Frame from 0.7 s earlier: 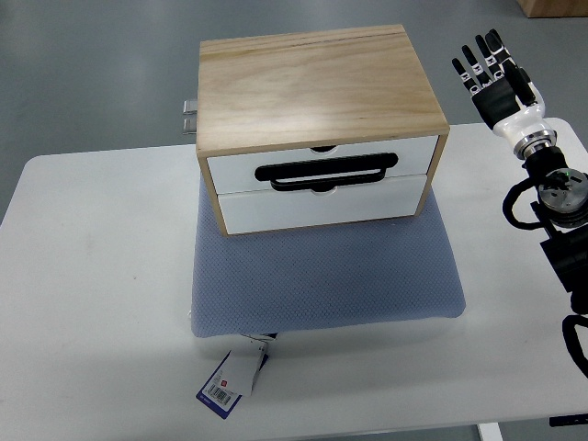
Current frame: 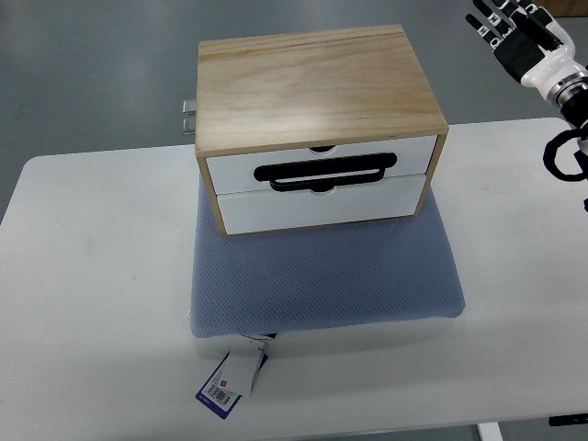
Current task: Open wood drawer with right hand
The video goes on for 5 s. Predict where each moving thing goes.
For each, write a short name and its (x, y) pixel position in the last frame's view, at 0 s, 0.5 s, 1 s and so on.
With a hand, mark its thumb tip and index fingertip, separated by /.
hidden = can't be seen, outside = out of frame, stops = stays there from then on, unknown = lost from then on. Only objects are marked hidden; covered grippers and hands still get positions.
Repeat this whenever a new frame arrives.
white-fronted wooden drawer with black handle: (322, 164) (322, 164) (322, 164) (323, 165) (324, 166) (325, 170) (327, 184) (330, 198) (332, 207) stops
black and white robot hand: (515, 16)/(497, 0) (391, 94)/(359, 48) (266, 173)/(221, 95) (293, 197)/(251, 128) (321, 221)/(282, 160) (343, 242)/(304, 187) (345, 250)/(293, 197) (348, 259)/(281, 207) (349, 264)/(274, 212) outside (526, 34)/(506, 1)

